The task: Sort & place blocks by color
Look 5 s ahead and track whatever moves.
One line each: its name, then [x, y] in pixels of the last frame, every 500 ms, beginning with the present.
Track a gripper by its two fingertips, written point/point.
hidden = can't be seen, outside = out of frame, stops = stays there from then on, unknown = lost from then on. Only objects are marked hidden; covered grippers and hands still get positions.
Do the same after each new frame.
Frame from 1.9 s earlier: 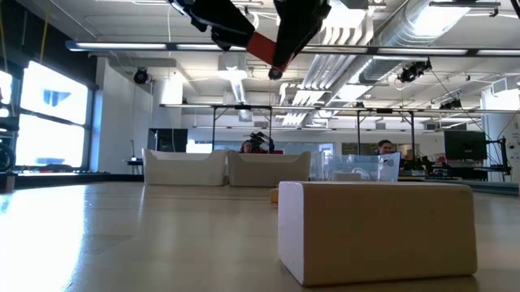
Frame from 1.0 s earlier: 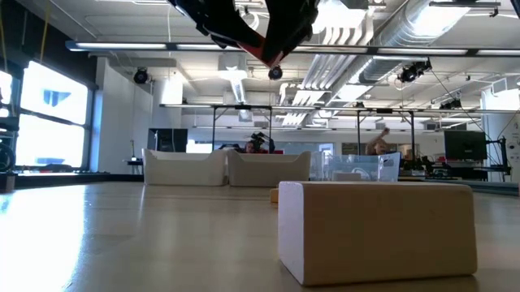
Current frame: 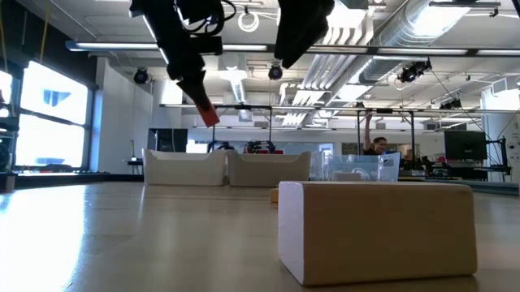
red block: [206, 112] [193, 136] [186, 149] hidden hidden hidden hidden hidden hidden hidden hidden
plain wooden block: [377, 232] [377, 232] [377, 232] [377, 232] [377, 232] [377, 232] [377, 232] [377, 232] [377, 232] [377, 232] [363, 210]
robot's left gripper: [207, 108]/[208, 110] [193, 134]/[196, 136] [186, 154]/[190, 155] [179, 154]/[188, 155] [174, 124]/[183, 122] [171, 89]/[178, 82] [169, 74]/[174, 62] stops
robot's right gripper: [279, 59]/[285, 67] [295, 56]/[302, 65] [296, 54]/[304, 64] [303, 45]/[310, 60] [322, 9]/[324, 37] outside outside [440, 32]/[358, 92] [444, 191]/[358, 185] [397, 208]/[337, 196] [394, 243]/[352, 226]

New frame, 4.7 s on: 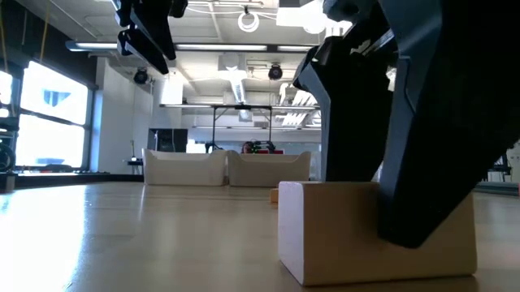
plain wooden block: [377, 232] [354, 195] [331, 157] [313, 127] [315, 125] [333, 132] [341, 118] [343, 121] [343, 140] [350, 158] [361, 174]
robot's left gripper: [168, 73]/[174, 60] [166, 73]/[172, 61] [167, 74]/[172, 63] [162, 70]/[164, 61] [146, 56]/[142, 39] [132, 46]/[122, 24] [129, 46]/[120, 23] [126, 46]/[121, 22] [121, 44]/[118, 18] [101, 35]/[95, 3] [70, 43]/[65, 8]
robot's right gripper: [396, 234]/[339, 214] [385, 236]/[357, 225] [338, 151]/[327, 148] [312, 128]/[309, 125] [318, 129]/[317, 124] [335, 136]/[335, 132] [341, 116]/[343, 113] [341, 125]/[345, 124] [340, 145]/[344, 146] [341, 152]/[349, 152] [342, 138]/[351, 137]

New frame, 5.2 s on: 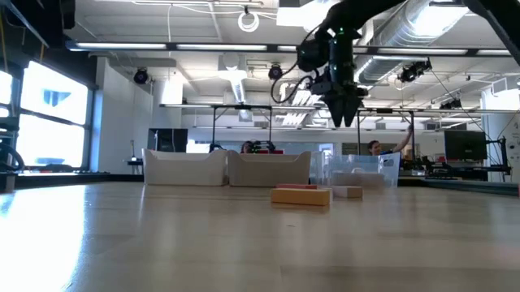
yellow-orange block: hidden hidden hidden hidden hidden hidden hidden hidden [37, 127] [165, 95] [219, 99]
robot's left gripper: [56, 45]/[50, 10] [30, 51]/[15, 7] outside outside outside outside outside outside outside [169, 102]/[173, 96] [222, 103]/[227, 100]
robot's right gripper: [338, 128]/[347, 128] [326, 117]/[335, 118] [321, 115]/[330, 115] [321, 115]/[330, 114] [320, 115]/[330, 115] [318, 115]/[329, 114] [318, 115]/[329, 114] [318, 115]/[328, 114] [317, 104]/[324, 103] [319, 95]/[323, 94] [319, 96]/[324, 91]

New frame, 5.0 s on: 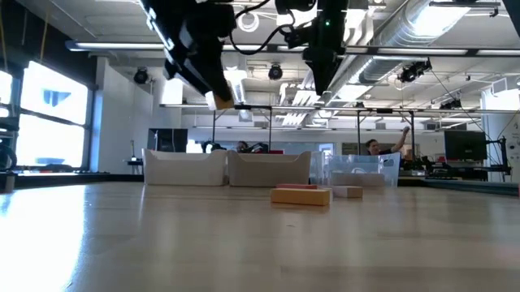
yellow-orange block: [219, 99] [236, 113] [239, 131] [240, 142] hidden hidden hidden hidden hidden hidden hidden
red block: [297, 189] [297, 189] [297, 189] [297, 189] [297, 189] [297, 189] [297, 189] [297, 189] [289, 171] [276, 142] [263, 113]
robot's left gripper: [222, 103]/[227, 100] [237, 116]/[241, 114] [241, 128]/[246, 127] [243, 142]/[249, 141] [238, 137]/[247, 135] [212, 88]/[221, 85] [193, 90]/[199, 85] [179, 97]/[187, 96] [174, 81]/[182, 78] [172, 84]/[180, 77] [176, 81]/[186, 69]
robot's right gripper: [319, 96]/[324, 91] [318, 96]/[325, 93] [316, 93]/[326, 92] [309, 88]/[320, 90] [304, 90]/[316, 95] [297, 114]/[309, 119] [296, 150]/[308, 150] [299, 186]/[310, 181] [303, 195]/[309, 192] [304, 180]/[307, 178] [285, 132]/[287, 131]

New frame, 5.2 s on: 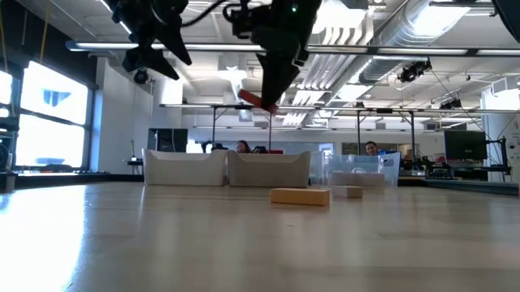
red block: [258, 101] [232, 79] [225, 69] [225, 68] [226, 68] [225, 70] [219, 77] [209, 88] [199, 100] [188, 123] hidden
robot's left gripper: [180, 78]/[190, 65] [197, 66]/[207, 49] [215, 72]/[226, 54] [222, 73]/[229, 61] [226, 68]/[228, 64] [226, 68]/[228, 65] [225, 70]/[226, 67] [223, 71]/[225, 68] [195, 97]/[197, 96] [181, 118]/[184, 118] [185, 142]/[188, 142]
robot's right gripper: [266, 110]/[269, 109] [239, 86]/[242, 84] [231, 77]/[234, 74] [232, 76]/[234, 73] [234, 76]/[237, 72] [235, 77]/[238, 72] [237, 79]/[240, 74] [237, 78]/[240, 73] [249, 77]/[252, 70] [265, 93]/[267, 89] [305, 105]/[306, 102]

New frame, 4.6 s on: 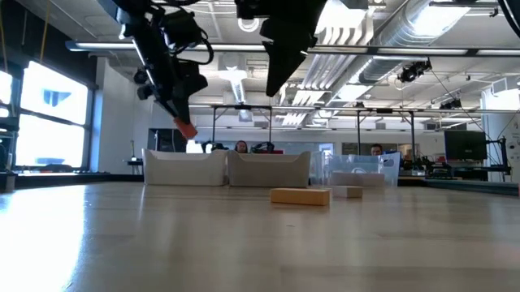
plain wooden block: [347, 192] [347, 192] [347, 192] [347, 192] [347, 192] [347, 192] [347, 192] [347, 192] [349, 192] [352, 192] [357, 157]
robot's left gripper: [185, 123]/[187, 123] [184, 144]/[187, 145] [181, 145]/[189, 146] [188, 108]/[195, 104] [187, 77]/[190, 68] [186, 76]/[191, 67] [186, 76]/[191, 67] [186, 76]/[191, 67] [186, 76]/[191, 67] [184, 78]/[188, 69] [177, 79]/[179, 70]
robot's right gripper: [270, 95]/[272, 92] [316, 106]/[317, 103] [342, 102]/[342, 96] [341, 101]/[340, 95] [377, 113]/[372, 106] [382, 118]/[377, 118] [366, 132]/[352, 132] [365, 177]/[344, 173] [359, 199]/[339, 194] [356, 200]/[349, 198] [362, 161]/[357, 158]

